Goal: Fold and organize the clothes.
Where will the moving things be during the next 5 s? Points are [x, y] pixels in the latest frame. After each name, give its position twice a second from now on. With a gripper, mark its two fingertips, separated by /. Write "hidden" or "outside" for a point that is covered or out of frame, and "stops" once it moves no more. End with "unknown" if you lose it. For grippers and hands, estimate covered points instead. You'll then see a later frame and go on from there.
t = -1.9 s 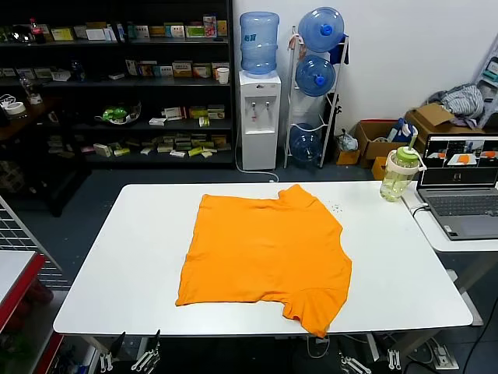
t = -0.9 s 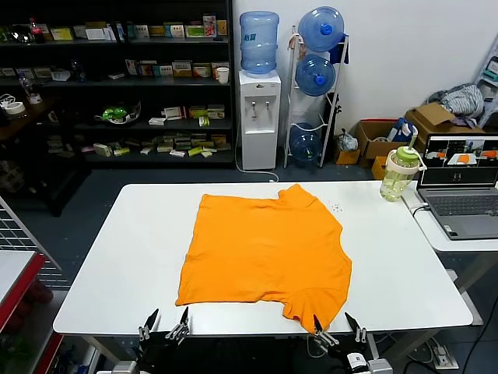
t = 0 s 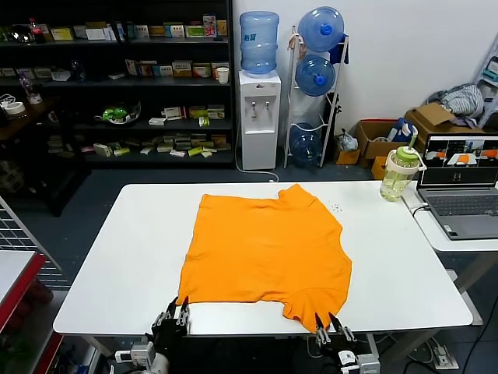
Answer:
orange T-shirt: [270, 253] [269, 260] [269, 266] [268, 261] [267, 253] [267, 248] [267, 248] [267, 248] [267, 248] [267, 248] [264, 251]
robot's left gripper: [176, 297]/[186, 296] [180, 296]/[182, 296] [173, 306]/[175, 305] [178, 288]/[180, 288] [184, 261]/[186, 261] [174, 255]/[186, 254] [163, 274]/[191, 272] [166, 277]/[194, 275] [171, 276]/[191, 274] [180, 275]/[184, 275] [174, 274]/[176, 274]
robot's right gripper: [329, 315]/[319, 315] [331, 315]/[328, 315] [341, 325]/[338, 325] [338, 284]/[335, 284] [324, 251]/[321, 251] [330, 242]/[315, 242] [356, 265]/[328, 267] [358, 278]/[330, 279] [351, 279]/[336, 279] [347, 277]/[345, 277] [355, 279]/[353, 279]

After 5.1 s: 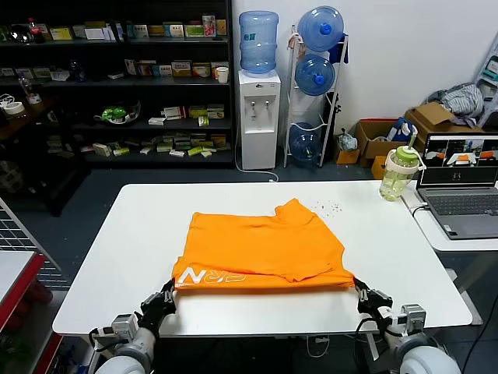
orange T-shirt: [263, 252] [267, 275] [267, 277] [267, 277] [267, 277] [267, 277] [267, 277] [267, 277] [267, 275] [267, 277] [267, 282]
robot's left gripper: [172, 277]/[174, 277] [172, 304]/[174, 304] [159, 299]/[177, 297] [161, 250]/[187, 246] [174, 231]/[198, 228] [181, 228]/[204, 226] [185, 230]/[201, 229] [194, 233]/[196, 232] [194, 228]/[195, 228] [186, 232]/[187, 232] [188, 248]/[190, 248]
robot's right gripper: [358, 283]/[355, 283] [367, 308]/[364, 308] [380, 289]/[358, 290] [346, 223]/[320, 222] [323, 213]/[299, 213] [316, 220]/[293, 220] [310, 223]/[296, 223] [301, 222]/[299, 222] [305, 215]/[303, 215] [322, 226]/[320, 226] [332, 250]/[330, 250]

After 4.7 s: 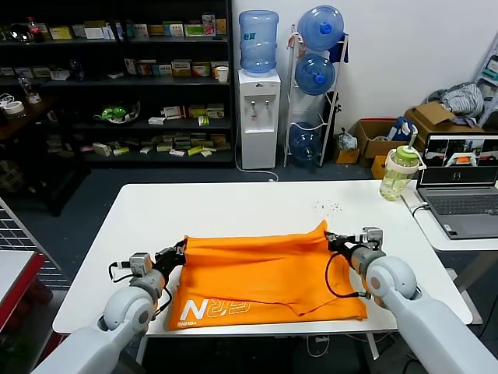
orange T-shirt: [267, 279] [268, 284] [268, 289] [268, 291] [268, 291] [268, 291] [265, 291] [230, 288] [166, 281] [155, 280] [170, 281]
robot's left gripper: [185, 238]/[187, 238] [188, 254]/[190, 254] [183, 264]/[188, 264] [174, 276]/[196, 277] [173, 284]/[200, 284] [183, 286]/[194, 285] [187, 283]/[189, 283] [153, 271]/[155, 271] [83, 255]/[85, 256] [80, 254]/[82, 254] [142, 261]/[144, 261]
robot's right gripper: [327, 236]/[325, 236] [335, 257]/[332, 257] [342, 267]/[333, 268] [358, 270]/[331, 272] [362, 272]/[333, 274] [363, 272]/[334, 274] [361, 269]/[332, 270] [352, 256]/[323, 258] [343, 252]/[315, 254] [339, 256]/[311, 258] [340, 262]/[312, 264]

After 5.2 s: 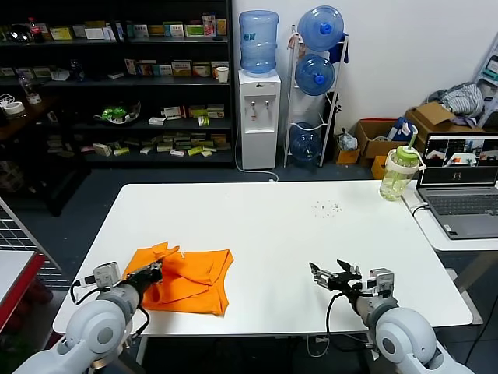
orange T-shirt: [176, 280] [180, 282] [181, 282] [181, 282] [181, 282] [181, 282] [181, 282] [182, 282] [175, 280] [142, 273] [127, 269]
robot's left gripper: [158, 260]/[160, 259] [186, 261]/[188, 261] [187, 264]/[202, 259] [139, 264]/[167, 260] [125, 270]/[149, 271] [126, 274]/[150, 274] [138, 276]/[152, 277] [149, 275]/[151, 275] [145, 267]/[147, 267] [102, 252]/[104, 252] [56, 241]/[58, 241]
robot's right gripper: [339, 263]/[311, 265] [339, 264]/[311, 266] [339, 264]/[311, 266] [340, 265]/[312, 267] [344, 265]/[315, 267] [344, 267]/[316, 268] [344, 267]/[316, 268] [345, 268]/[316, 269] [346, 265]/[318, 267] [348, 256]/[320, 258] [351, 255]/[322, 257]

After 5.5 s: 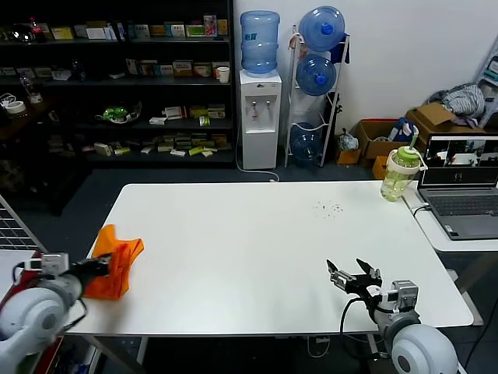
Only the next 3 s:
orange T-shirt: [111, 265] [187, 262] [228, 262] [246, 261] [254, 264] stops
robot's left gripper: [101, 251]/[103, 251] [220, 247]/[221, 247] [265, 247]/[266, 247] [283, 242]/[285, 241] [257, 231]/[272, 227] [146, 240]/[171, 237] [117, 258]/[147, 261]
robot's right gripper: [358, 261]/[328, 262] [375, 275]/[344, 273] [379, 276]/[348, 274] [378, 275]/[348, 272] [382, 262]/[352, 262] [408, 258]/[377, 259] [428, 264]/[394, 265]

